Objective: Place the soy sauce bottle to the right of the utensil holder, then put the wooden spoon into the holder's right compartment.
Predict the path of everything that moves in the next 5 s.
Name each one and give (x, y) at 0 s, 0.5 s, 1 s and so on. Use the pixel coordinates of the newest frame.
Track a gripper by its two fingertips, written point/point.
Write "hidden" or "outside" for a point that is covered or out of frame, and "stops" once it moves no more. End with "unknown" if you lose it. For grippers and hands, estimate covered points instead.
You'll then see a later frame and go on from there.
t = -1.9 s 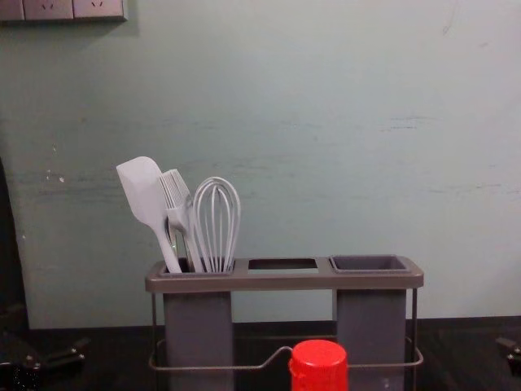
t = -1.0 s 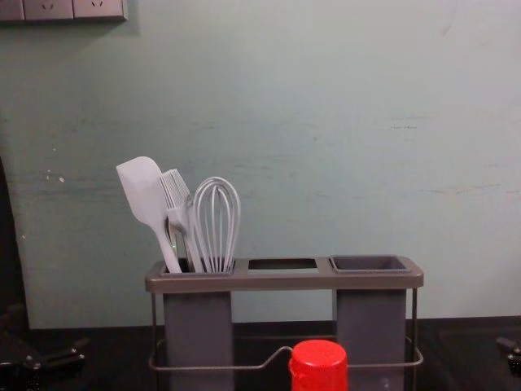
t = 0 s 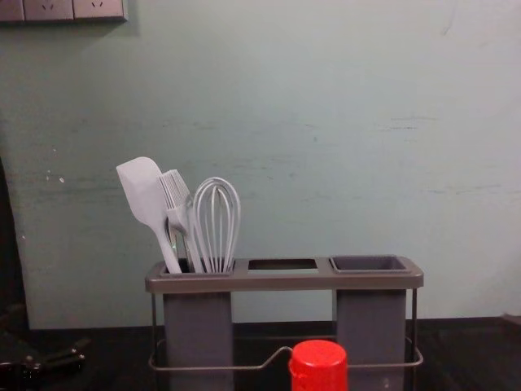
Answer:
soy sauce bottle with red cap: (318, 367) (318, 367) (318, 367) (318, 367) (318, 367) (319, 366) (320, 366) (327, 362) (357, 342) (433, 348) (517, 363)
robot's right gripper: (508, 328)/outside (518, 376)/outside outside/(455, 373) outside/(360, 352) outside/(317, 346) outside/(310, 352) outside/(302, 359) outside/(299, 368) (297, 337)/(312, 314) (447, 267)/(455, 252) outside

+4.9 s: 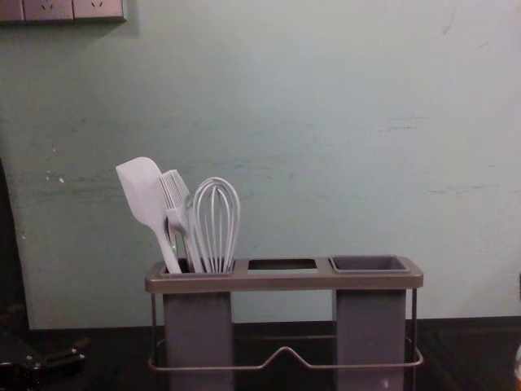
soy sauce bottle with red cap: (519, 367) (509, 348) (499, 330) (484, 331) (469, 332) (468, 332) stops
robot's right gripper: outside (511, 259)/outside (476, 263)/(492, 253) (459, 274)/(475, 265) (447, 270)/(463, 261) (446, 270)/(462, 262) (441, 271)/(465, 259) (434, 276)/(475, 255) (437, 273)/(478, 252) (469, 246)/(511, 223) (477, 302)/(505, 260)

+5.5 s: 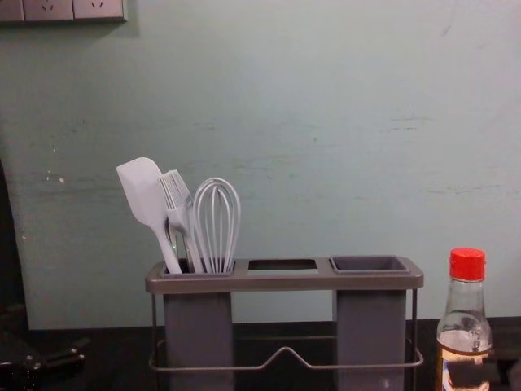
wooden spoon: hidden hidden hidden hidden hidden hidden hidden hidden (394, 329) (423, 200) (387, 147)
robot's right gripper: outside/(453, 378) outside outside outside outside outside outside outside (333, 333)/(371, 297) (333, 132)/(380, 119) (313, 79)/(362, 67)

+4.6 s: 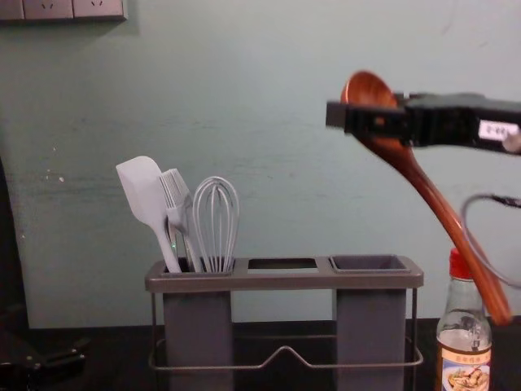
wooden spoon: (419, 180) (379, 139) (340, 127) (335, 137) (335, 152) (342, 177) (346, 193) (349, 210) (350, 215) (350, 238) (349, 267)
robot's right gripper: (332, 113)/(379, 102) (307, 75)/(355, 63) (280, 64)/(328, 55) (281, 76)/(328, 66) (281, 90)/(328, 81) (287, 115)/(334, 105) (293, 135)/(339, 124) (295, 149)/(340, 138) (295, 156)/(341, 144) (292, 156)/(346, 143) (292, 156)/(346, 142)

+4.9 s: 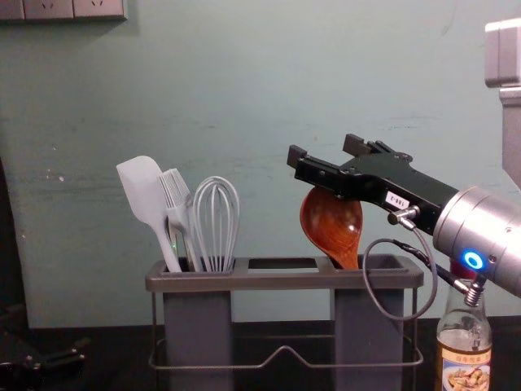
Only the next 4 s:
robot's right gripper: (292, 156)/(346, 142) (301, 147)/(356, 133) (340, 146)/(400, 132) (377, 193)/(445, 178) (407, 267)/(480, 251) (421, 307)/(498, 287) (422, 313)/(498, 294) stops

